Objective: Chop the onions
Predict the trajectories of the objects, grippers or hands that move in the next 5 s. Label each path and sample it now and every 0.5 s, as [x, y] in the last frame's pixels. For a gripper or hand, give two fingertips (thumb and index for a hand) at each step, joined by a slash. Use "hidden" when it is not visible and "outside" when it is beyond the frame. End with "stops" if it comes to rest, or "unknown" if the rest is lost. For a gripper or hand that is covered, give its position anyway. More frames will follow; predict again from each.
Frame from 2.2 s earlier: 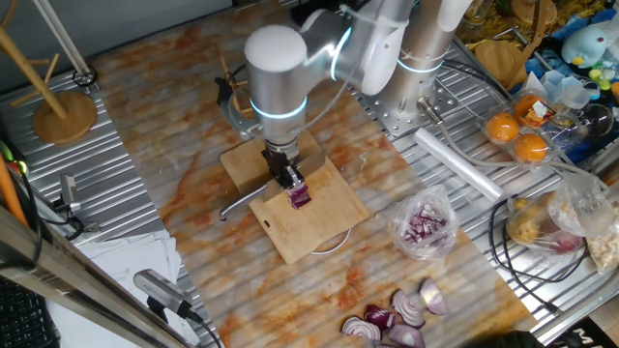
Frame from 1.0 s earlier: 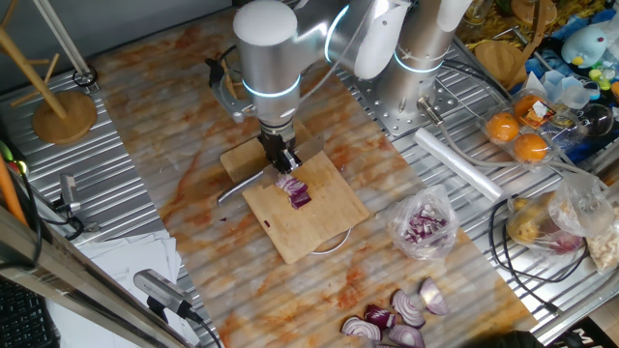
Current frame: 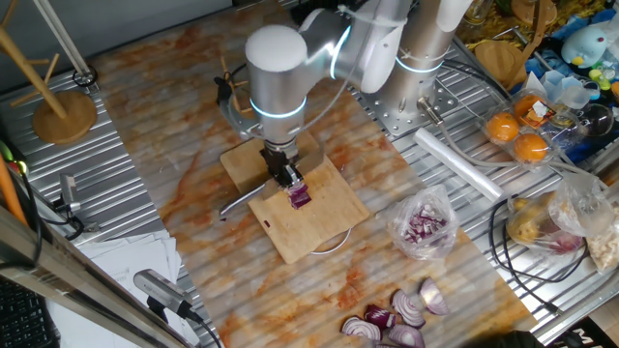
steel cleaver knife: [279, 180] [279, 177] [275, 166] [275, 168] [276, 173] [278, 177] [279, 180] [277, 169] stops

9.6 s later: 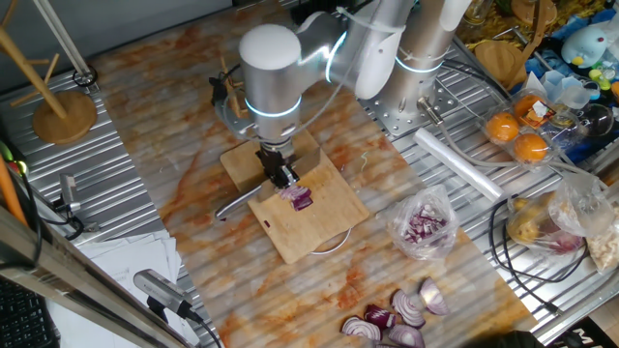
steel cleaver knife: [275, 181] [275, 179] [274, 175] [273, 171] [271, 168] [270, 168] [271, 166] [271, 165] [272, 170] [274, 171] [277, 174]
gripper: [278, 188]/[278, 188] [279, 185]/[278, 185] [277, 176]/[277, 175] [275, 179]/[274, 179] [276, 176]/[276, 175] [275, 176]/[275, 176] [275, 176]/[275, 175] [276, 174]/[276, 173] [277, 177]/[276, 177] [277, 178]/[277, 178] [280, 184]/[280, 184]

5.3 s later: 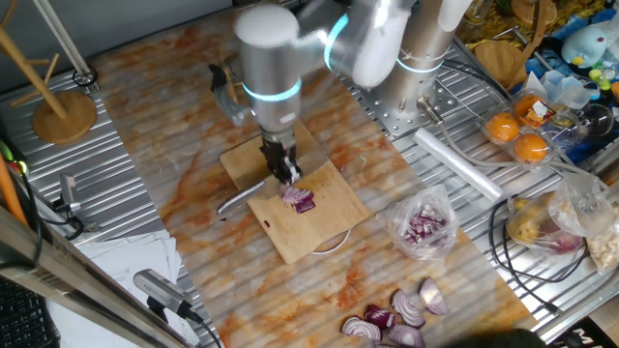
steel cleaver knife: [280, 176] [275, 173] [269, 177] [272, 188] [275, 192] [276, 193] [277, 193] [277, 193] [278, 194] stops
human hand: outside [342, 259]/[331, 231] [328, 246]/[311, 214] [344, 262]/[330, 234] [405, 332]/[403, 320] [417, 346]/[418, 337] stops
gripper: [284, 179]/[284, 179] [274, 183]/[273, 182] [273, 186]/[272, 186] [278, 201]/[278, 201] [279, 203]/[279, 203] [279, 203]/[279, 202] [276, 201]/[275, 201] [276, 198]/[276, 198] [284, 205]/[284, 205] stops

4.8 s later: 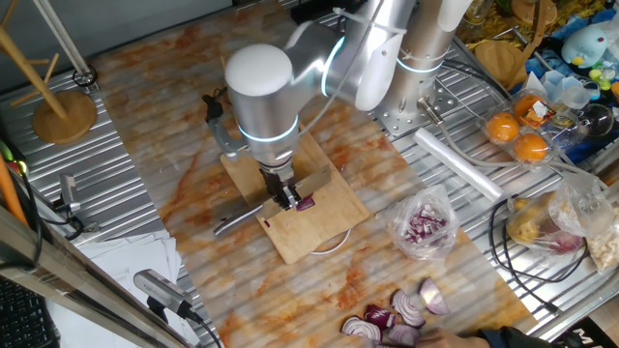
steel cleaver knife: [282, 197] [281, 196] [287, 197] [292, 197] [294, 197] [294, 195] [294, 194] [294, 193] [296, 193] [294, 191] [285, 188]
gripper: [285, 205]/[285, 205] [285, 205]/[285, 205] [291, 205]/[291, 204] [295, 207]/[294, 207] [297, 207]/[297, 206] [298, 205]/[297, 205] [298, 204]/[298, 204] [297, 204]/[297, 203] [300, 204]/[300, 204] [294, 204]/[294, 203] [290, 199]/[290, 198]

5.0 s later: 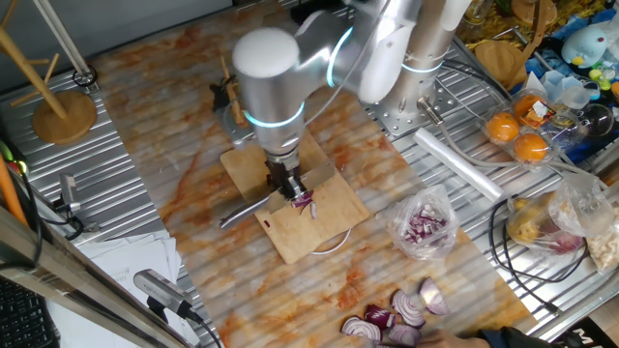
steel cleaver knife: [285, 188] [285, 188] [281, 189] [283, 189] [286, 190] [287, 192] [290, 196] [284, 189] [278, 182] [269, 181] [259, 182]
gripper: [289, 200]/[289, 199] [288, 197]/[288, 196] [287, 197]/[287, 197] [288, 198]/[287, 197] [290, 200]/[290, 200] [292, 202]/[291, 201] [294, 206]/[294, 206] [292, 201]/[292, 201] [282, 188]/[282, 188] [269, 183]/[269, 183] [260, 189]/[259, 188]

